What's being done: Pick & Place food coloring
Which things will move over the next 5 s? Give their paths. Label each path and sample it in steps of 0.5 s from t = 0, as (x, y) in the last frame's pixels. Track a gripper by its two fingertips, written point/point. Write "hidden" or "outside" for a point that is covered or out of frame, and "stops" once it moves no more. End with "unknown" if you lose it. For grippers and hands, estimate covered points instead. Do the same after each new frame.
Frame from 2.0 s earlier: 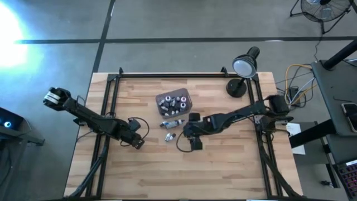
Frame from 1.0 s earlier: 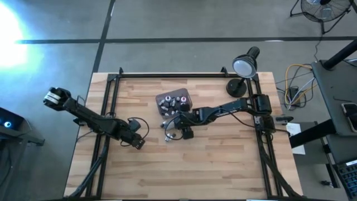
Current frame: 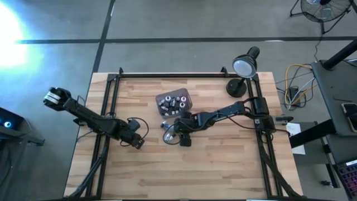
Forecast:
large food coloring bottle: (172, 128) (172, 128) (181, 121) hidden (227, 149) (231, 157) (229, 156) hidden hidden hidden hidden
robot's right gripper: (179, 135)/(180, 127) (179, 133)/(179, 128) (189, 126)/(190, 123) (216, 134)/(219, 132) (234, 156)/(237, 153) (231, 161)/(236, 157) (219, 151)/(226, 143) (226, 148)/(238, 147) (226, 156)/(238, 155) (228, 156)/(235, 155) (229, 155)/(233, 154)

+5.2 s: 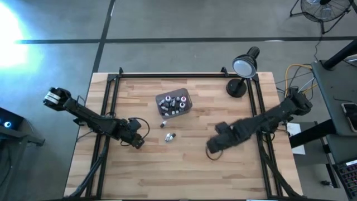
robot's left gripper: (138, 133)/(142, 137) (139, 136)/(143, 140) (139, 140)/(143, 142) (139, 139)/(144, 142) (140, 139)/(144, 142) (140, 139)/(144, 141) (140, 138)/(144, 140) (140, 138)/(144, 140) (140, 136)/(145, 139) (151, 132)/(154, 137) (150, 139)/(152, 144)
robot's right gripper: (220, 147)/(224, 145) (193, 112)/(196, 110) (181, 101)/(182, 97) (181, 101)/(181, 97) (180, 103)/(180, 99) (181, 106)/(181, 102) (181, 109)/(181, 104) (182, 106)/(181, 99) (181, 112)/(181, 105) (186, 145)/(183, 138) (170, 143)/(167, 136)

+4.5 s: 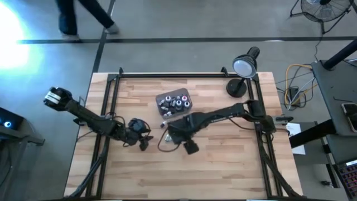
robot's left gripper: (151, 132)/(154, 137) (150, 139)/(152, 144) (149, 141)/(151, 145) stops
robot's right gripper: (186, 145)/(183, 138) (170, 143)/(167, 136) (173, 143)/(170, 136) (171, 132)/(170, 125) (184, 135)/(187, 130) (177, 137)/(182, 133) (175, 137)/(181, 135) (172, 139)/(178, 138) (170, 131)/(175, 130) (177, 132)/(180, 130) (182, 127)/(184, 124)

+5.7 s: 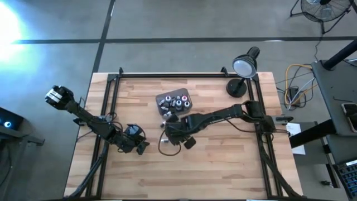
robot's left gripper: (147, 140)/(150, 144) (148, 140)/(151, 142) (151, 141)/(154, 143) (151, 140)/(154, 142) (151, 139)/(153, 141) (150, 139)/(153, 141) (150, 139)/(153, 141) (150, 139)/(153, 141) (155, 136)/(156, 142) (161, 139)/(161, 145) (166, 141)/(166, 145)
robot's right gripper: (178, 134)/(175, 130) (176, 132)/(173, 127) (177, 133)/(173, 129) (174, 128)/(173, 122) (179, 132)/(180, 125) (178, 132)/(180, 127) (169, 119)/(169, 118) (172, 111)/(174, 105) (188, 131)/(189, 123) (191, 133)/(194, 125) (191, 132)/(195, 125)

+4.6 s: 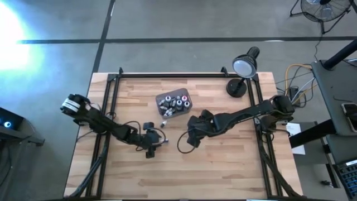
small food coloring bottle: (164, 141) hidden hidden hidden hidden (168, 112) stops
robot's left gripper: (162, 138)/(162, 145) (166, 141)/(166, 144) (163, 133)/(163, 134) (167, 103)/(168, 105) (159, 115)/(162, 119) (163, 121)/(166, 126) (164, 123)/(166, 125) (164, 117)/(165, 118) (164, 101)/(166, 103) (152, 96)/(154, 100) (139, 103)/(140, 105)
robot's right gripper: (191, 132)/(195, 125) (191, 132)/(195, 125) (192, 128)/(197, 121) (194, 125)/(198, 117) (194, 123)/(198, 116) (195, 123)/(199, 116) (198, 124)/(202, 117) (200, 118)/(205, 111) (202, 114)/(207, 107) (201, 122)/(203, 115) (208, 102)/(211, 96)

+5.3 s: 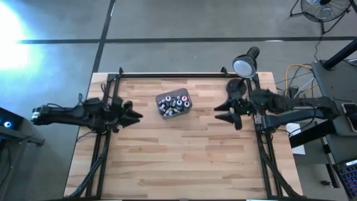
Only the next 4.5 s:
robot's left gripper: (144, 116)/(143, 118) (141, 121)/(139, 124) (143, 127)/(142, 129) (140, 123)/(138, 125) (140, 123)/(138, 126) (141, 126)/(139, 129) stops
robot's right gripper: (215, 117)/(214, 110) (228, 115)/(226, 109) (229, 117)/(227, 111) (225, 122)/(224, 116) (226, 121)/(225, 115) (226, 121)/(225, 115) (226, 122)/(225, 116) stops

